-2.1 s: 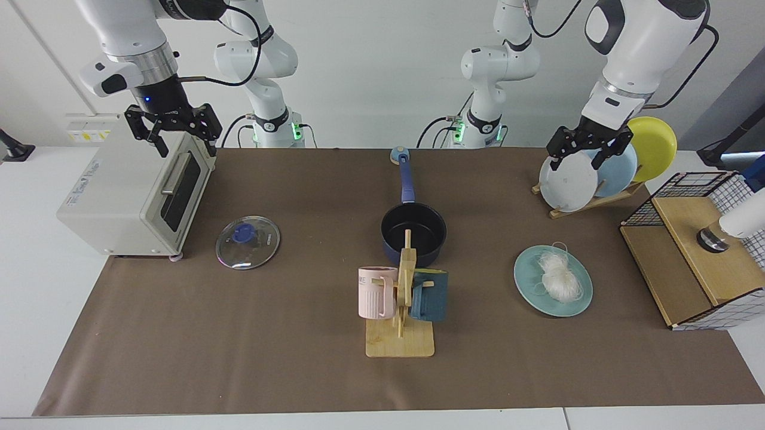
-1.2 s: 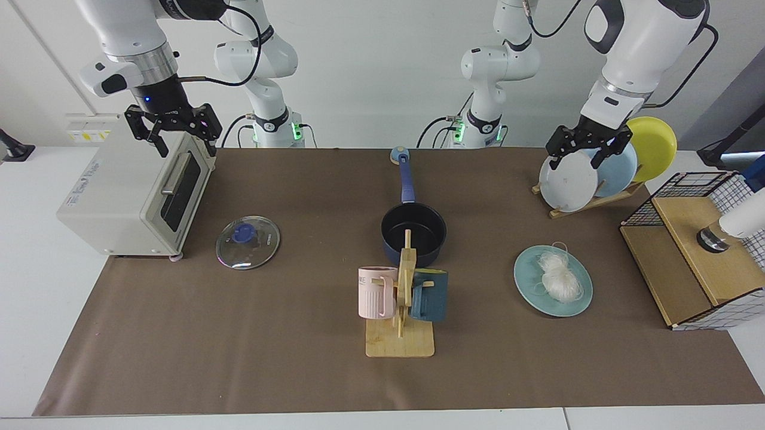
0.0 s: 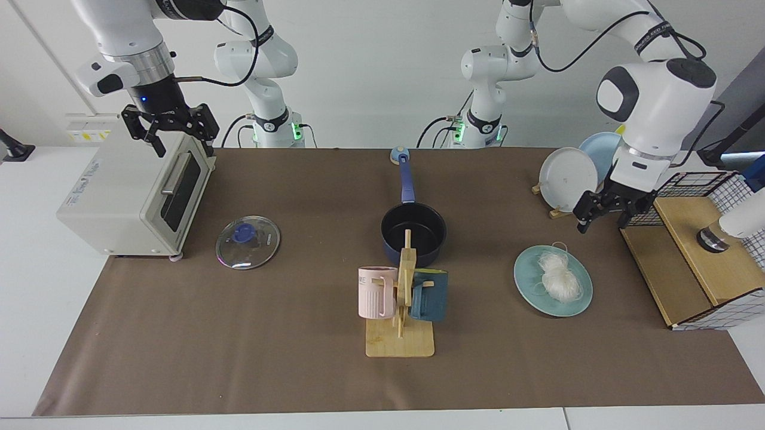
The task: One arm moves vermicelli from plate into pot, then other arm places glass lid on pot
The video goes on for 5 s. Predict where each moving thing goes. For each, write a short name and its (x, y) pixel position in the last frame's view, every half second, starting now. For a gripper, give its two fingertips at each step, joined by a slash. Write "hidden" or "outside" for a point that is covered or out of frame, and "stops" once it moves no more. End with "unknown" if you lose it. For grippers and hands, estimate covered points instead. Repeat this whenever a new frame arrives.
white vermicelli bundle: (558, 276) (558, 276) (558, 276) (559, 276) (560, 278) (560, 278) (546, 251) (495, 225) (433, 217) (422, 229) (416, 237)
robot's left gripper: (586, 240)/(622, 234) (573, 275)/(605, 267) (556, 283)/(587, 275) (547, 287)/(576, 279) (547, 288)/(573, 282) (553, 289)/(568, 286) (528, 242)/(544, 241) (439, 206)/(454, 205) (418, 220)/(432, 220) (407, 232)/(420, 232) (405, 237)/(420, 237)
robot's right gripper: (165, 157)/(210, 155) (175, 166)/(220, 164) (206, 211)/(247, 210) (228, 228)/(264, 227) (229, 231)/(263, 231) (231, 233)/(263, 233) (234, 234)/(264, 234) (231, 237)/(262, 237) (237, 240)/(254, 240) (236, 239)/(251, 239) (235, 232)/(252, 231)

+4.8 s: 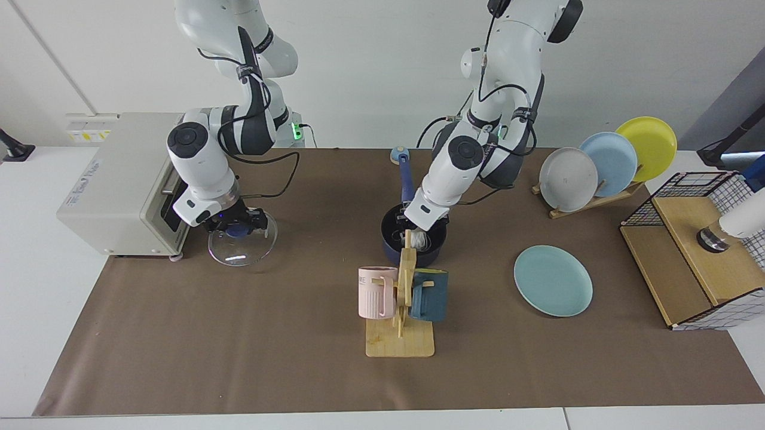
glass lid with blue knob: (241, 237) (239, 232) (281, 214) (320, 201) (330, 196) (383, 209) (418, 217) (418, 222) stops
robot's left gripper: (406, 236)/(419, 236) (419, 233)/(450, 231) (511, 188)/(549, 188) (562, 166)/(601, 168) (552, 167)/(592, 168) stops
robot's right gripper: (237, 235)/(253, 234) (233, 224)/(251, 223) (270, 213)/(287, 213) (329, 191)/(345, 192) (379, 180)/(394, 183) (409, 212)/(424, 217) (413, 216)/(428, 220) (408, 223)/(423, 228) stops

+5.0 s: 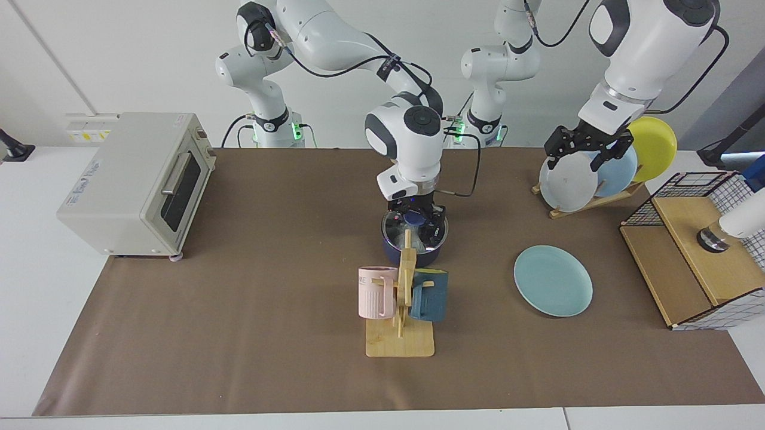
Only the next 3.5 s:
robot's right gripper: (409, 223)/(423, 228) (407, 225)/(422, 230) (403, 225)/(423, 232) (392, 210)/(423, 223) (377, 188)/(412, 199) (299, 185)/(340, 189) (208, 189)/(252, 191) (179, 152)/(222, 156)

